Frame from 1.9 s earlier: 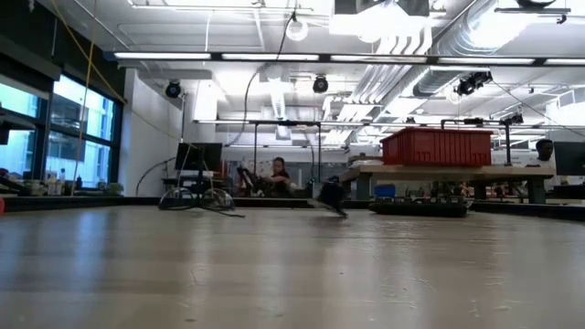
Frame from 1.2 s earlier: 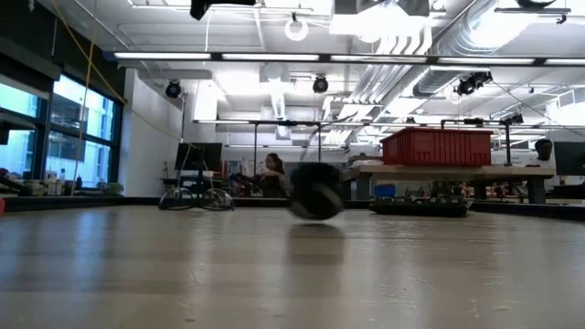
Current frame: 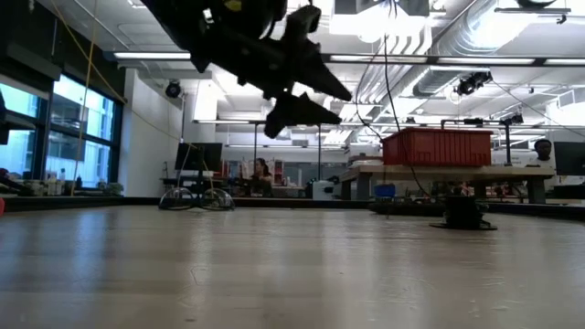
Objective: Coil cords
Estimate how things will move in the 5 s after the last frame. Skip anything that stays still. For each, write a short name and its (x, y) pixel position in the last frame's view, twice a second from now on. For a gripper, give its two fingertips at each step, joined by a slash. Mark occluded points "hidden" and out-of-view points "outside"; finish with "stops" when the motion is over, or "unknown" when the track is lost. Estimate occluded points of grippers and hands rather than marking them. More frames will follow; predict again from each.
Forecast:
black cord spool: (463, 212) (463, 212) (463, 212) (463, 212) (463, 212) (463, 212) (432, 207) (335, 205) (252, 213) (232, 209) (218, 198)
black cord: (393, 123) (397, 130) (400, 136) (401, 138) (402, 140) (404, 142) (382, 136) (305, 128) (246, 135) (254, 154) (260, 166)
left gripper: (351, 99)/(342, 121) (388, 109)/(374, 130) (418, 117)/(401, 137) (417, 118)/(406, 133) (417, 120)/(410, 129) (417, 118)/(415, 123) (419, 111)/(416, 115) outside outside outside outside

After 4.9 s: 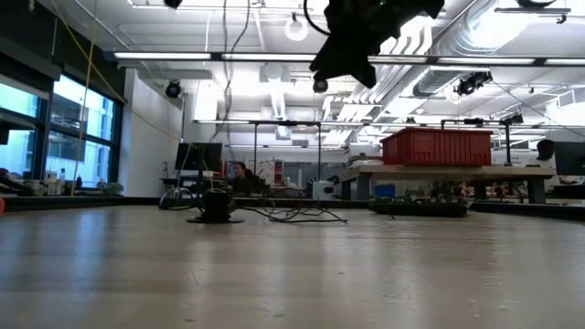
black cord spool: (216, 206) (228, 201) (232, 181) (245, 185) (260, 196) (272, 206) stops
black cord: (261, 169) (258, 163) (259, 167) (253, 165) (246, 161) (239, 158) (235, 160) stops
right gripper: (310, 69)/(314, 79) (316, 73)/(320, 85) (310, 33)/(312, 48) (307, 21)/(309, 36) (306, 19)/(308, 34) (304, 17)/(307, 31) (305, 21)/(307, 34) (308, 39)/(311, 52) (312, 74)/(315, 87) (310, 115)/(314, 126) (327, 145)/(336, 157)

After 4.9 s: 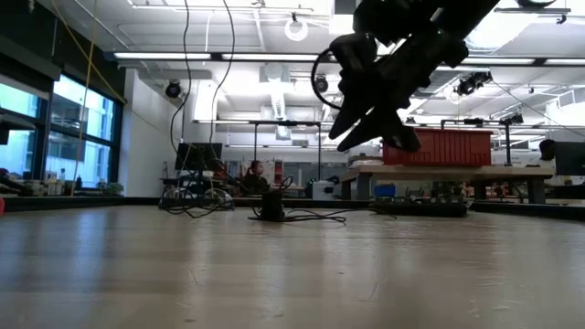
black cord spool: (272, 206) (272, 206) (272, 206) (273, 205) (274, 204) (278, 201) (288, 197) (297, 193) (317, 195) (396, 172) (320, 167)
black cord: (232, 163) (232, 163) (232, 163) (233, 166) (235, 174) (229, 181) (212, 188) (195, 195) (201, 195) (220, 192) (206, 197)
right gripper: (330, 138)/(338, 150) (306, 162)/(316, 175) (283, 170)/(291, 184) (281, 168)/(288, 180) (280, 152)/(284, 158) (279, 143)/(282, 145) outside outside outside outside outside

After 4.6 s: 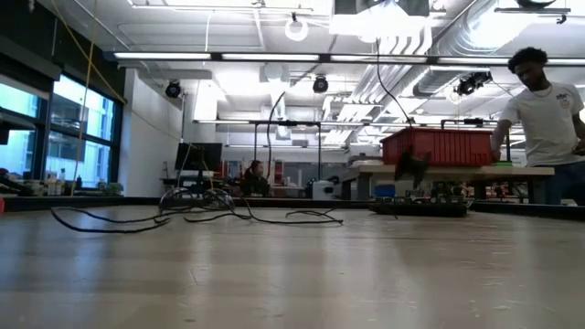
black cord spool: (412, 167) (297, 166) (324, 181) (398, 196) (447, 207) stops
black cord: (224, 192) (201, 198) (197, 200) (208, 208) (219, 216) (288, 209) (297, 208) stops
left gripper: outside outside outside outside outside outside (200, 0)/(199, 26) (210, 19)/(204, 47) (230, 31)/(222, 59) (236, 30)/(228, 59) (235, 26)/(229, 55)
right gripper: outside outside outside outside outside (488, 84)/(494, 85) (543, 159)/(551, 160) (495, 122)/(516, 133) (438, 131)/(471, 149) (414, 156)/(448, 172) (421, 176)/(451, 187)

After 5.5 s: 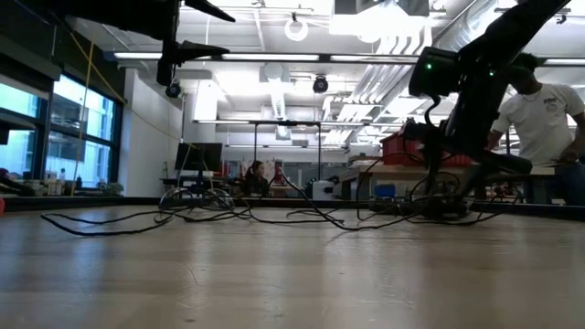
black cord spool: (442, 206) (388, 143) (331, 65) hidden hidden hidden hidden hidden hidden hidden hidden
black cord: (294, 208) (269, 208) (242, 204) (246, 198) (249, 193) (250, 192) (249, 191) (249, 191) (247, 192) (245, 194) (242, 193)
left gripper: (235, 21)/(229, 51) (235, 10)/(231, 34) (236, 0)/(232, 13) outside outside outside outside outside outside outside outside
right gripper: (428, 196)/(454, 203) (383, 135)/(396, 135) (335, 54)/(342, 53) outside outside outside outside outside outside outside outside

